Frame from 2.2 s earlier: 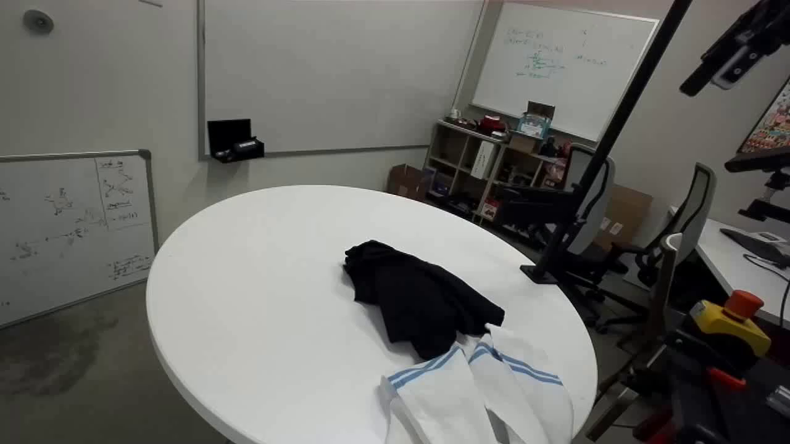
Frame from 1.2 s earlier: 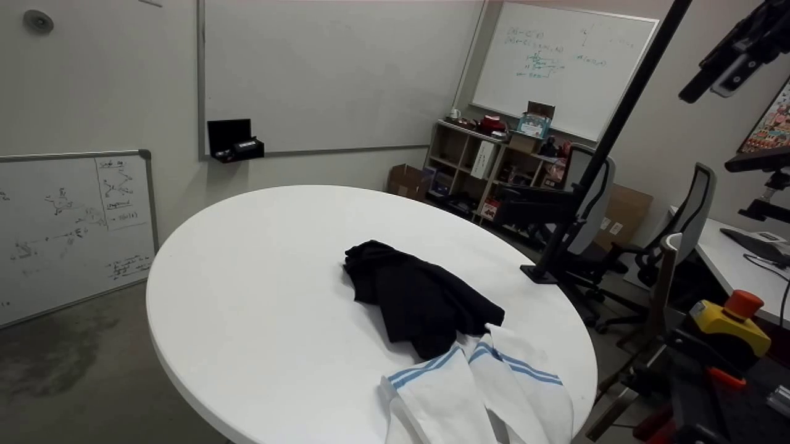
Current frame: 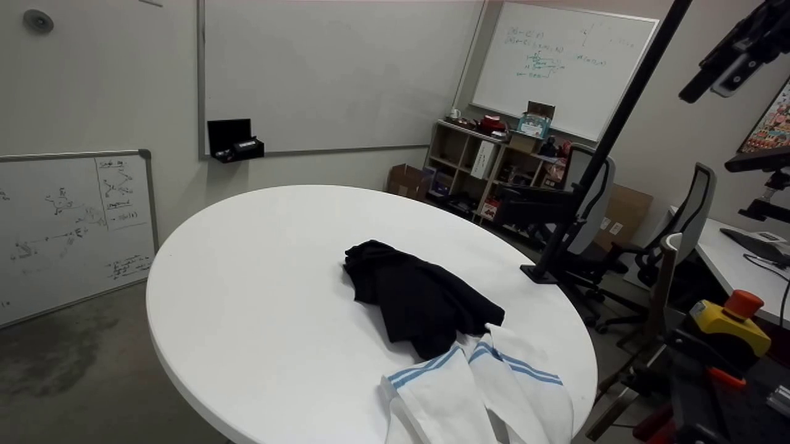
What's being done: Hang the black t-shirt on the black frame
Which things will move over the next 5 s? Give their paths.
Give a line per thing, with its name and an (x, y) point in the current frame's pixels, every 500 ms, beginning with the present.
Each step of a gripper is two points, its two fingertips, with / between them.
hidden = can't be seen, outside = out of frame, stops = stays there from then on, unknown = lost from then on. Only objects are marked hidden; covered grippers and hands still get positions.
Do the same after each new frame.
gripper: (684, 100)/(714, 95) (681, 99)/(712, 95) (645, 119)/(672, 123) (586, 154)/(598, 167) (542, 184)/(545, 203) (509, 204)/(505, 225) (491, 214)/(485, 237) (494, 218)/(489, 242) (480, 227)/(480, 256) (469, 228)/(464, 258) (451, 238)/(439, 266)

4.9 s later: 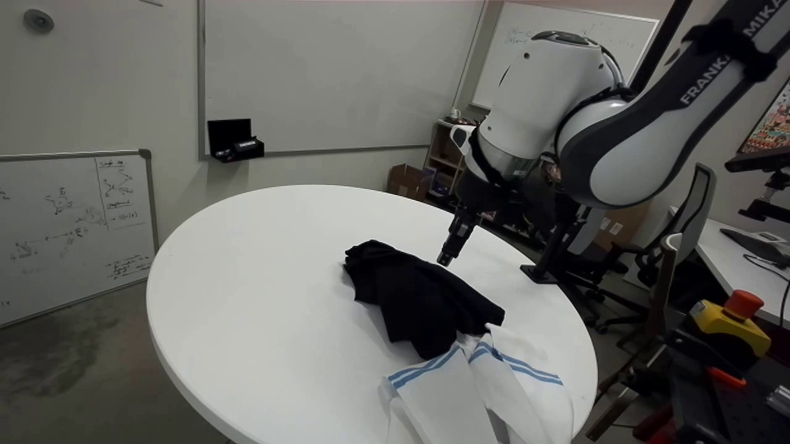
black t-shirt: (420, 296) (420, 295) (420, 293) (419, 292) (419, 291) (424, 286) (430, 277) (436, 262) (444, 245) (456, 230) (478, 217)
gripper: (452, 235)/(441, 264) (443, 259)/(428, 286) (428, 269)/(418, 286) (421, 276)/(419, 279) (421, 270)/(419, 273) (435, 253)/(434, 256) (449, 234)/(448, 236) (459, 200)/(459, 203) (476, 171)/(475, 173) (498, 148)/(497, 150) (528, 132)/(527, 133)

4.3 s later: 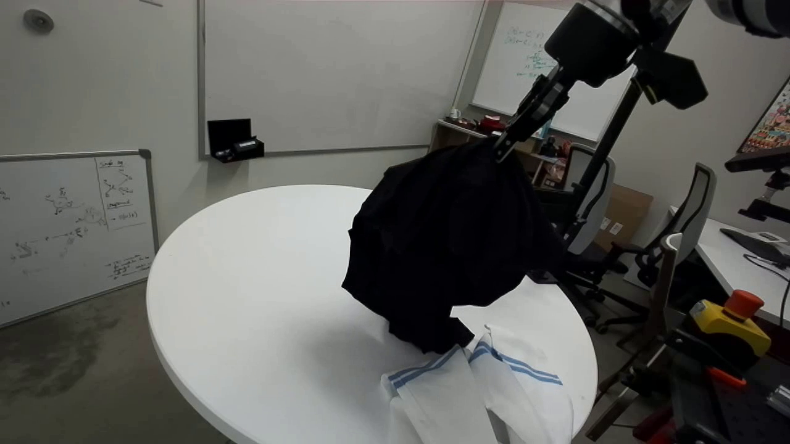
black t-shirt: (449, 234) (471, 221) (493, 208) (520, 199) (541, 196) (559, 191) (571, 187) (559, 180) (542, 176) (527, 181) (515, 189)
gripper: (491, 156)/(491, 157) (517, 135)/(516, 136) (549, 124)/(548, 125) (572, 111)/(571, 112) (595, 106)/(594, 106) (621, 103)/(619, 103) (634, 102)/(632, 103) (615, 91)/(612, 92) (572, 85)/(569, 85) (534, 89)/(532, 90) (508, 96)/(504, 97)

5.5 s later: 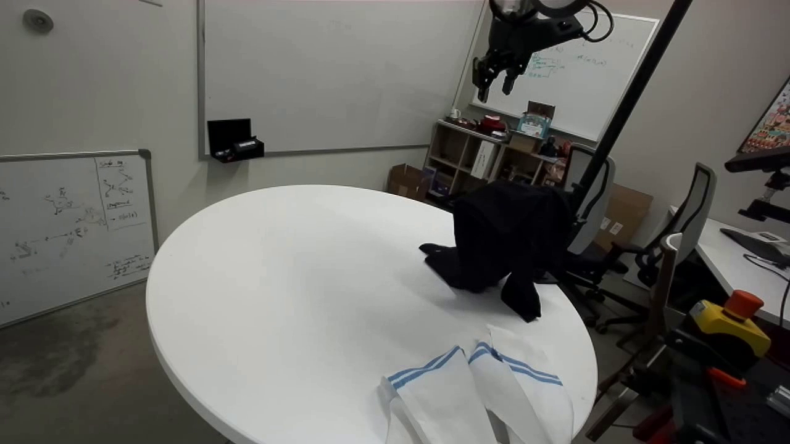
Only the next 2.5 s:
gripper: (505, 93)/(484, 101) (499, 85)/(469, 94) (487, 95)/(460, 105) (459, 141)/(443, 164) (442, 168)/(430, 199) (427, 178)/(417, 213)

